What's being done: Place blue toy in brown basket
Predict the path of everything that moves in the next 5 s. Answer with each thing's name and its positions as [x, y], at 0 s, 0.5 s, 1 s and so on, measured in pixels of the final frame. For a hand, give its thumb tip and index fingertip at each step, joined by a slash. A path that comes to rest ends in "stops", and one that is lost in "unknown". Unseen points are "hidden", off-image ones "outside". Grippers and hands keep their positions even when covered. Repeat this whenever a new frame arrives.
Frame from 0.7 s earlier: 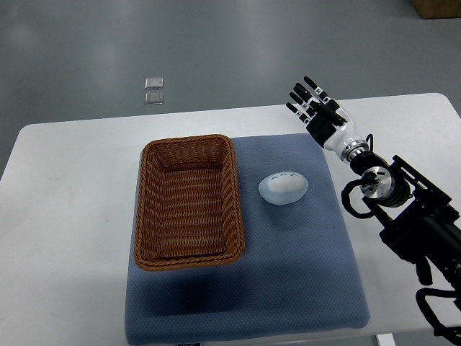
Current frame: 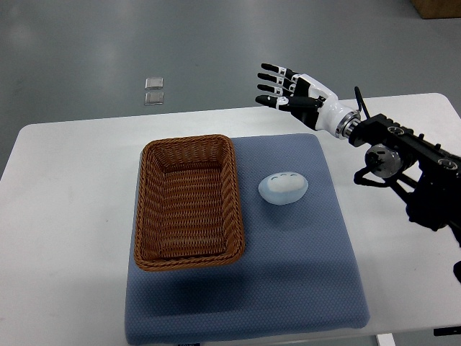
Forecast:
pale blue plush toy: [283, 188] [283, 188] [283, 188] [284, 182] [286, 172] [288, 161] [263, 129] [195, 161] [180, 176] [183, 189] [182, 205]
five-fingered robot hand: [281, 106]/[262, 66] [285, 139]/[261, 102] [289, 172]/[260, 139] [291, 181]/[265, 151] [293, 173]/[272, 147] [294, 166]/[280, 144] [272, 133]/[256, 110] [203, 165]/[186, 142] [187, 182]/[173, 159] [189, 197]/[177, 172] [196, 216]/[178, 186]

